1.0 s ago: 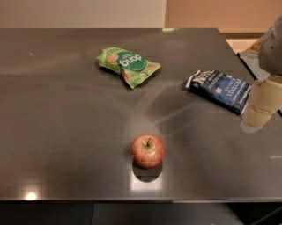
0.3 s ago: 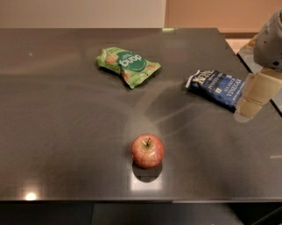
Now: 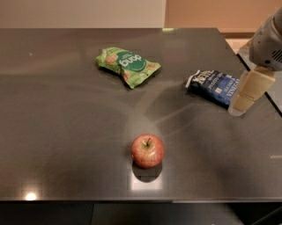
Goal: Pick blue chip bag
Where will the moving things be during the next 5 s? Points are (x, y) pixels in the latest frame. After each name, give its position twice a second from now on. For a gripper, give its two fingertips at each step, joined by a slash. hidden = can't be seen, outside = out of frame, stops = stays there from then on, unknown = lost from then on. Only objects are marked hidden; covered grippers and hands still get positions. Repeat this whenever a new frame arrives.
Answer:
blue chip bag: (222, 91) (222, 91) (222, 91) (222, 91) (222, 91) (223, 90) (226, 87) (227, 78) (230, 60) (229, 45) (228, 40)
robot gripper: (234, 113)/(240, 55) (229, 108)/(242, 59) (225, 105)/(244, 63) (221, 104)/(239, 66) (218, 104)/(235, 69) (219, 101)/(233, 73) (225, 93)/(230, 82) (228, 82)/(231, 75) (232, 65)/(234, 60) (232, 51)/(233, 45) (230, 45)/(232, 40)

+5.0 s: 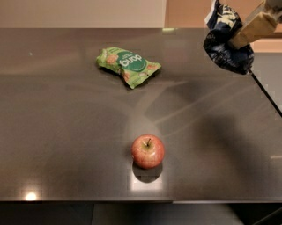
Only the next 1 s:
blue chip bag: (228, 40) (221, 59) (204, 87)
robot gripper: (230, 45)/(232, 40) (229, 61)/(231, 53) (227, 78)/(233, 64)

